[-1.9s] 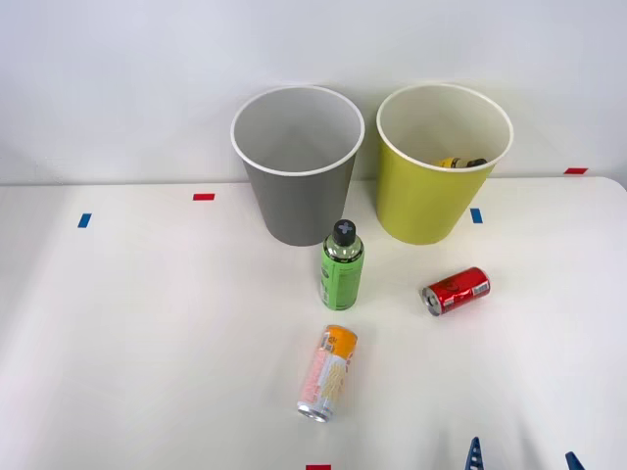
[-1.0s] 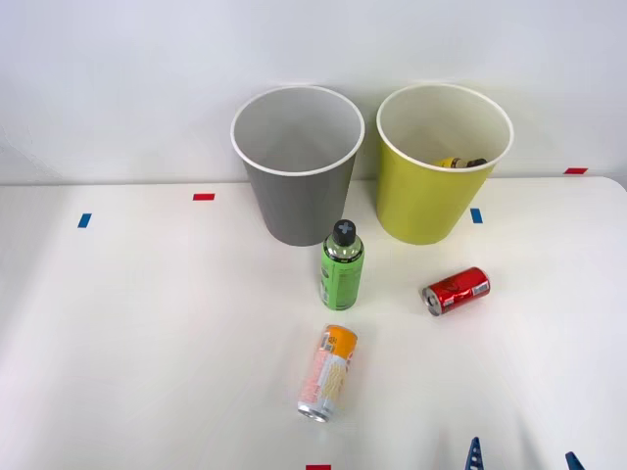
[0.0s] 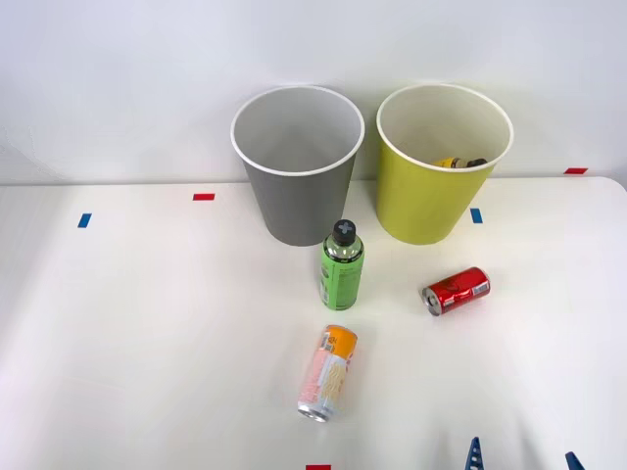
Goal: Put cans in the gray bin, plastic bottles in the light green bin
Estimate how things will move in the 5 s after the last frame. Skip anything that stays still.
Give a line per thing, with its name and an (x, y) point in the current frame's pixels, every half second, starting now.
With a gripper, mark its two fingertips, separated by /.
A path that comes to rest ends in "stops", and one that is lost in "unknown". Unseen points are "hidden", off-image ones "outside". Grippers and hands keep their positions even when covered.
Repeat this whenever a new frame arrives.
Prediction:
robot's right gripper: (481, 442)/(569, 457) (481, 442)/(569, 457) (481, 442)/(569, 457) (488, 439)/(575, 455) (502, 399)/(584, 417) (515, 373)/(596, 390) (530, 342)/(594, 384) (516, 310)/(568, 367) (486, 286)/(533, 337) (464, 259)/(501, 313) (455, 262)/(493, 312)

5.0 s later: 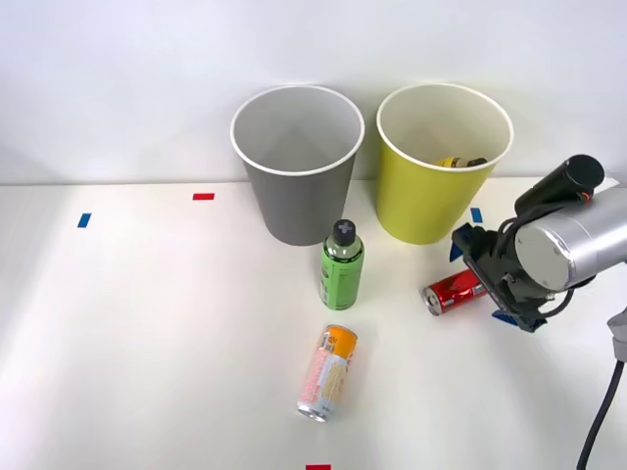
red soda can: (456, 291) (456, 291) (456, 291) (457, 293) (462, 296) (471, 290) (472, 245) (472, 201) (474, 186) (440, 122) (379, 80)
robot's right gripper: (455, 262)/(493, 312) (450, 266)/(489, 313) (451, 270)/(486, 310) (454, 276)/(476, 300) (468, 290)/(469, 291) (480, 287)/(480, 288) (508, 255)/(509, 256) (475, 184)/(476, 184) (473, 164)/(474, 164) (441, 100)/(442, 100) (377, 56)/(378, 56)

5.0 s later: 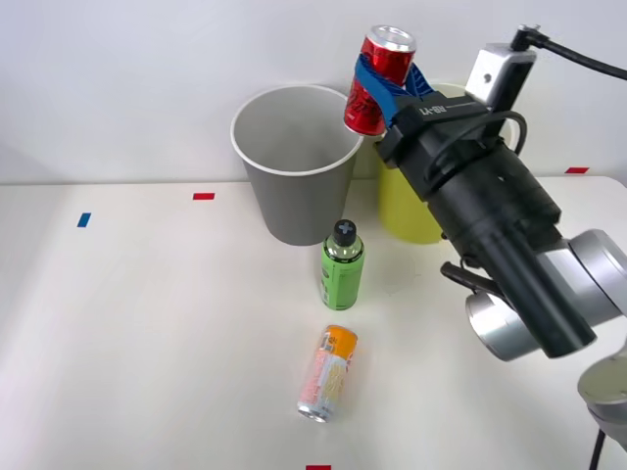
red soda can: (379, 80) (321, 83) (308, 124) (296, 165) (302, 180) hidden hidden hidden hidden hidden hidden
robot's right gripper: (377, 56)/(378, 56) (313, 58)/(314, 58) (290, 53)/(292, 53) (254, 59)/(310, 45) (253, 59)/(321, 42) (290, 49)/(365, 28) (415, 101)/(493, 94) (494, 196)/(576, 191) (535, 281)/(621, 282) (552, 307)/outside (557, 347)/outside

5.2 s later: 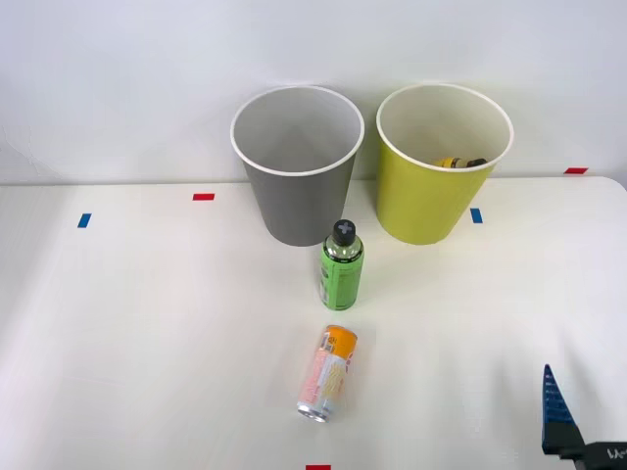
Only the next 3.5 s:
robot's right gripper: (553, 371)/outside (490, 439)/(572, 424) (458, 457)/(537, 449) (446, 448)/(525, 443) stops

